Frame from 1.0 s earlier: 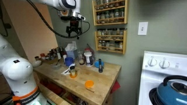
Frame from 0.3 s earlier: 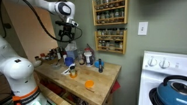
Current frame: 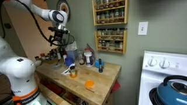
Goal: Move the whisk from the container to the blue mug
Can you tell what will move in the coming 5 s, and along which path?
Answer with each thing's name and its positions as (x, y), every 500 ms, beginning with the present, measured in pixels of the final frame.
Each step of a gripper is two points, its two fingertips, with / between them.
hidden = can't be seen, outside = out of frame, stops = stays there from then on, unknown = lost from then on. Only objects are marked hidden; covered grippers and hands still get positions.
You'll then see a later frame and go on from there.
small metal whisk: (57, 64) (57, 64) (57, 64) (57, 64) (57, 64) (57, 64) (57, 64) (57, 64) (57, 64) (58, 62) (62, 58)
gripper: (61, 48)/(52, 46) (62, 49)/(53, 48) (63, 53)/(55, 54) (62, 55)/(54, 56) (60, 57)/(53, 59) (58, 62)/(51, 63) (60, 59)/(55, 61) (62, 63)/(58, 65) (61, 63)/(60, 64) (61, 60)/(60, 61) (64, 55)/(63, 55)

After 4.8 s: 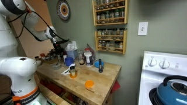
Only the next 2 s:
small metal whisk: (60, 59) (65, 56) (67, 58) (68, 59) (68, 60)
gripper: (62, 57)/(61, 57) (67, 54)/(67, 55) (68, 55)/(68, 56) (69, 57)/(68, 57) (70, 57)/(66, 59)

